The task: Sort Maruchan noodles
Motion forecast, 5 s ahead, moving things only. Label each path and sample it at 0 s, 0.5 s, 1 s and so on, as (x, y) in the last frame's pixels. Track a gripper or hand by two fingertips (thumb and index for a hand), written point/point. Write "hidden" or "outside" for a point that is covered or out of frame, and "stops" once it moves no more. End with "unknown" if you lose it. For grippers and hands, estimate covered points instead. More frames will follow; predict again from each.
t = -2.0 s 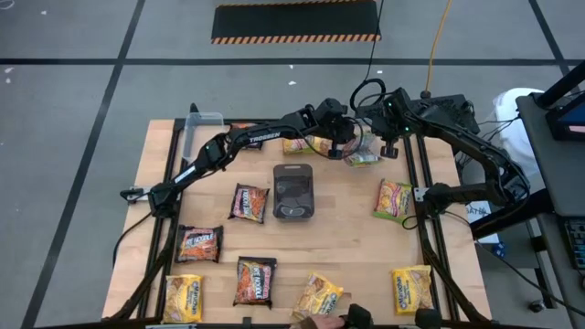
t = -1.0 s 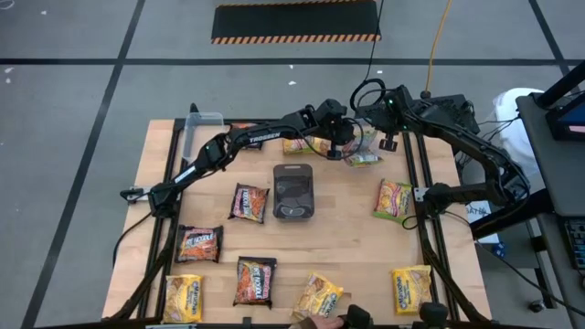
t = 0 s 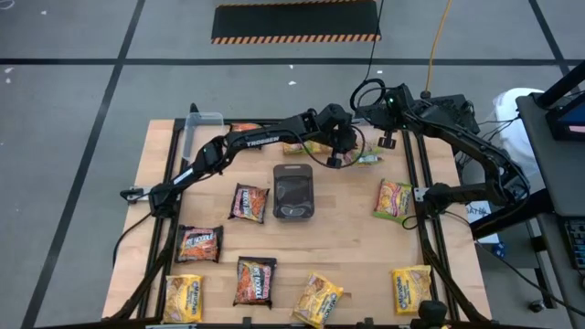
robot's left gripper: (358, 146)/(357, 149) (345, 144)/(345, 146) (337, 137)/(337, 139) (338, 134)/(338, 136) (337, 128)/(337, 130) (336, 124)/(337, 126) (337, 123)/(337, 125) (336, 123)/(336, 125) (313, 114)/(313, 116) (286, 113)/(287, 115) (265, 100)/(266, 102)
robot's right gripper: (379, 120)/(379, 120) (374, 123)/(374, 123) (368, 126)/(368, 126) (367, 126)/(367, 126) (367, 128)/(367, 128) (363, 137)/(363, 137) (370, 133)/(370, 133) (376, 128)/(376, 128) (383, 119)/(383, 119) (387, 126)/(387, 126) (383, 133)/(383, 133)

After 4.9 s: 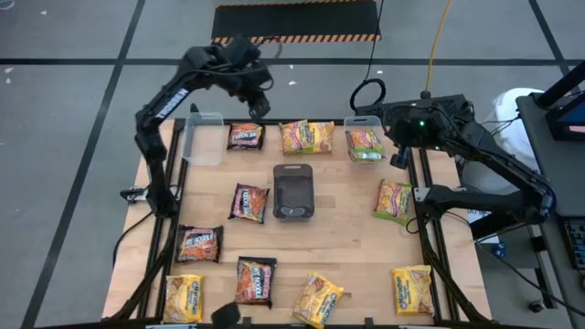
robot's left gripper: (267, 102)/(268, 104) (258, 106)/(259, 108) (242, 99)/(243, 101) (234, 92)/(235, 94) (234, 92)/(235, 94) (235, 93)/(236, 95) (235, 93)/(236, 95) (237, 95)/(238, 97) stops
robot's right gripper: (385, 134)/(385, 134) (356, 127)/(356, 127) (322, 127)/(322, 127) (357, 150)/(357, 150) (374, 185)/(374, 185) (379, 202)/(378, 201) (377, 209)/(373, 204) (380, 214)/(377, 211) (375, 207)/(372, 203) (369, 204)/(366, 201) (368, 202)/(365, 199)

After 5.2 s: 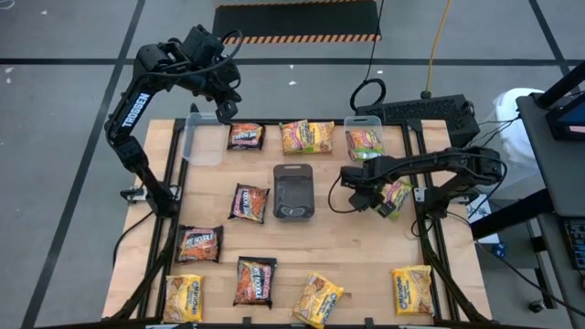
green and pink noodle packet: (393, 196) (395, 194) (395, 194) (392, 192) (383, 190) (373, 187) (365, 172) (358, 149) (352, 127) (353, 114) (350, 109)
robot's right gripper: (369, 203)/(366, 200) (380, 204)/(377, 201) (379, 203)/(379, 202) (381, 202)/(381, 202) (373, 192)/(373, 192) (370, 184)/(370, 184) (359, 164)/(359, 164) (357, 130)/(357, 130) (361, 106)/(361, 106) (361, 94)/(361, 94) (353, 92)/(353, 92)

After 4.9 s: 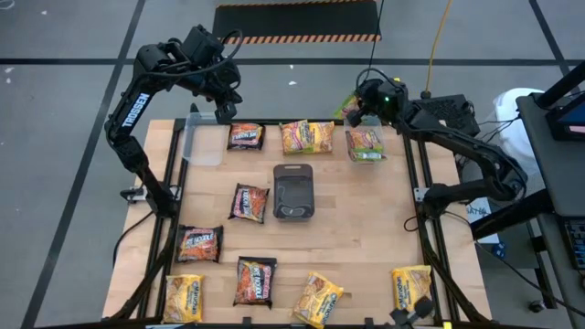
hand on the left: outside outside outside outside outside outside outside outside (273, 327)/(278, 319) (293, 326)/(301, 316) outside
robot's left gripper: (241, 100)/(241, 102) (241, 100)/(241, 102) (241, 100)/(241, 102) (241, 100)/(241, 102) (241, 100)/(241, 102) (240, 99)/(241, 101) (240, 96)/(241, 98) (264, 102)/(264, 104) (304, 111)/(304, 113) (326, 100)/(327, 102) (332, 108)/(333, 110)
robot's right gripper: (354, 93)/(354, 93) (349, 97)/(349, 97) (352, 105)/(352, 105) (360, 100)/(360, 100) (357, 98)/(357, 98) stops

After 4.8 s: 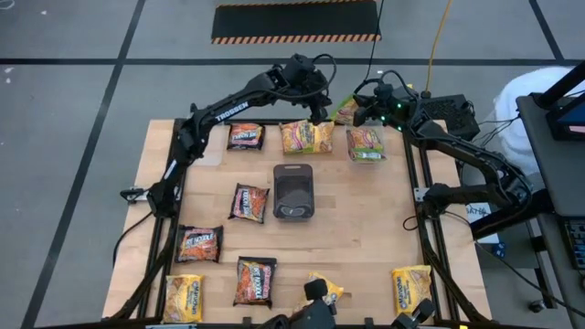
robot's left gripper: (330, 102)/(331, 104) (334, 113)/(335, 115) (334, 114)/(335, 116) (336, 116)/(337, 118) (333, 109)/(333, 111) (326, 109)/(327, 111) (327, 112)/(328, 114) (328, 114)/(328, 116) (330, 116)/(330, 117) stops

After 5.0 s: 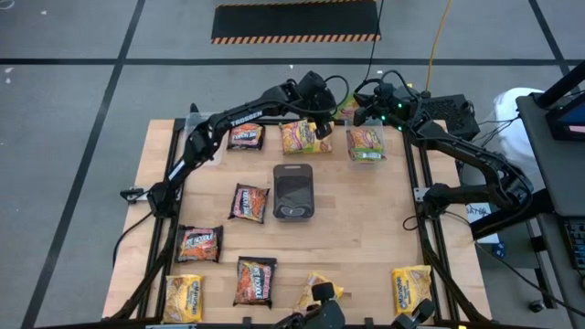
green and pink noodle packet: (349, 110) (352, 110) (354, 111) (356, 117) (358, 123) (358, 129) (359, 126) (363, 121) (363, 121) (362, 123) (361, 125)
robot's left gripper: (333, 117)/(333, 119) (333, 117)/(333, 117) (337, 115)/(337, 115) (342, 121)/(342, 121) (345, 121)/(345, 121) (348, 124)/(348, 124) (350, 120)/(350, 120) (352, 112)/(352, 112) (352, 114)/(352, 114) (346, 109)/(346, 109) (349, 114)/(349, 114)
robot's right gripper: (354, 94)/(354, 94) (355, 94)/(355, 94) (359, 98)/(359, 98) (361, 103)/(361, 103) (365, 107)/(365, 107) (365, 114)/(365, 114) (367, 109)/(367, 109) (376, 102)/(376, 102) (377, 101)/(377, 101) (377, 107)/(377, 107) (372, 112)/(372, 112)

